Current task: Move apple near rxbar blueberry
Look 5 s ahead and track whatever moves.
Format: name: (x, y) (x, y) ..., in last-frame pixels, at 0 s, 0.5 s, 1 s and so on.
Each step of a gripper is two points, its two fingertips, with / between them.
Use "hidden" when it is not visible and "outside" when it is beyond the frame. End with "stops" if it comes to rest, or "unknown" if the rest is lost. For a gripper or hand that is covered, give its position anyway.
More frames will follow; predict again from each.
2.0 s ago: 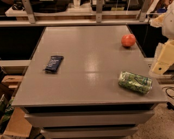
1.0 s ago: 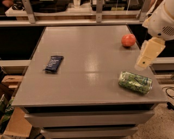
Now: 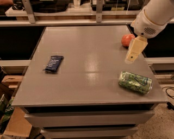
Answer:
red apple: (128, 40) (128, 40) (128, 40) (128, 40) (128, 40) (128, 40) (128, 40) (128, 40) (128, 40) (126, 41) (125, 41)
robot gripper with yellow fingers: (128, 62)/(131, 26) (125, 59)/(129, 24) (123, 56)/(128, 24) (122, 55)/(129, 26) (121, 54)/(129, 28) (122, 54)/(129, 29) (122, 53)/(130, 31) (123, 54)/(130, 32) (123, 54)/(129, 33) (122, 50)/(124, 37) (122, 48)/(122, 38)

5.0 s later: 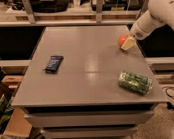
red apple: (125, 41) (122, 38) (114, 36) (103, 38) (100, 40) (90, 43) (79, 46) (71, 52) (64, 57) (60, 59) (60, 59)
robot gripper with yellow fingers: (122, 48)/(122, 38) (120, 45)/(120, 34) (113, 44)/(113, 32) (102, 47)/(101, 34) (100, 48)/(98, 35) (90, 51)/(87, 38) (82, 54)/(75, 41) (74, 60)/(67, 47) (67, 65)/(59, 52) (64, 67)/(56, 53) (63, 68)/(55, 54)

